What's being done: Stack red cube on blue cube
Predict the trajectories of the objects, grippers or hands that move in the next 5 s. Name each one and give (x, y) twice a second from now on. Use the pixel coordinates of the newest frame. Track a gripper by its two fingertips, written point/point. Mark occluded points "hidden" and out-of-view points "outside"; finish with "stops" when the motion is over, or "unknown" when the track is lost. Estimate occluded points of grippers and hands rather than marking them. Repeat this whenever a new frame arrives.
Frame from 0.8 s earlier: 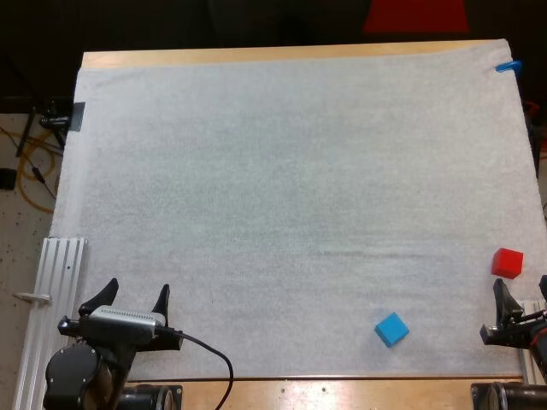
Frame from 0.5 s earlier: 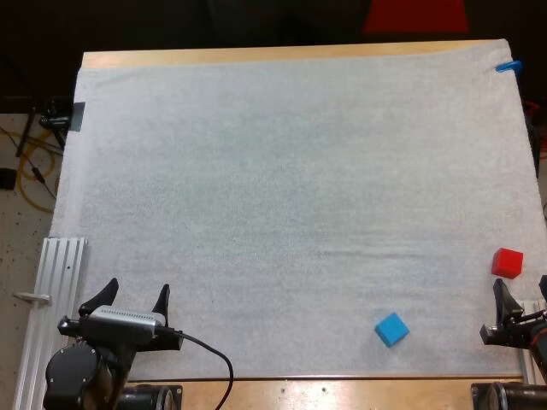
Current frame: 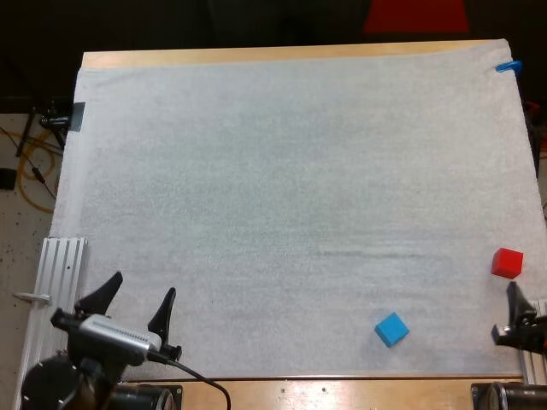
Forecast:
red cube: (507, 263) (507, 263) (507, 263) (507, 263) (507, 263) (510, 261) (503, 255) (462, 268) (417, 300) (403, 316) (397, 319)
robot's left gripper: (151, 299)/(136, 270) (209, 297)/(210, 259) (230, 316)/(241, 281) (231, 316)/(241, 281) (229, 314)/(239, 278) (229, 313)/(239, 277) (229, 313)/(238, 277) (228, 314)/(238, 279) (222, 324)/(235, 287) (218, 331)/(233, 294) (218, 331)/(233, 294)
robot's right gripper: (536, 303)/(539, 273) outside (532, 260)/(529, 219) (528, 251)/(524, 215) (517, 262)/(511, 229) (509, 268)/(504, 248) (516, 252)/(511, 228) (467, 271)/(454, 248) (421, 306)/(405, 284) (405, 318)/(387, 298) (404, 326)/(387, 308)

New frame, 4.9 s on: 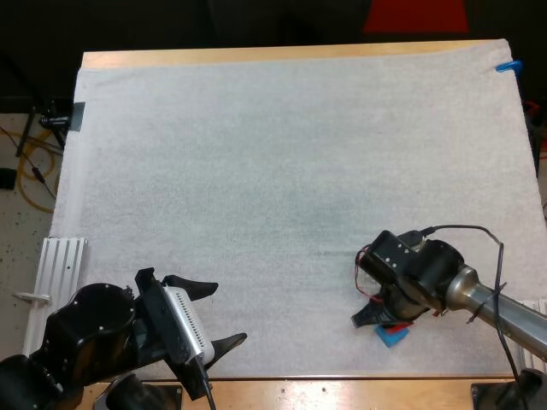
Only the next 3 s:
robot's left gripper: (218, 331)/(233, 294) (218, 331)/(233, 294) (215, 326)/(229, 288) (188, 231)/(183, 189) (118, 204)/(117, 202) (96, 270)/(96, 270) (129, 303)/(129, 303)
robot's right gripper: (400, 321)/(382, 302) (403, 330)/(381, 307) (397, 310)/(365, 274) (436, 227)/(416, 186) (535, 184)/(535, 184) outside outside

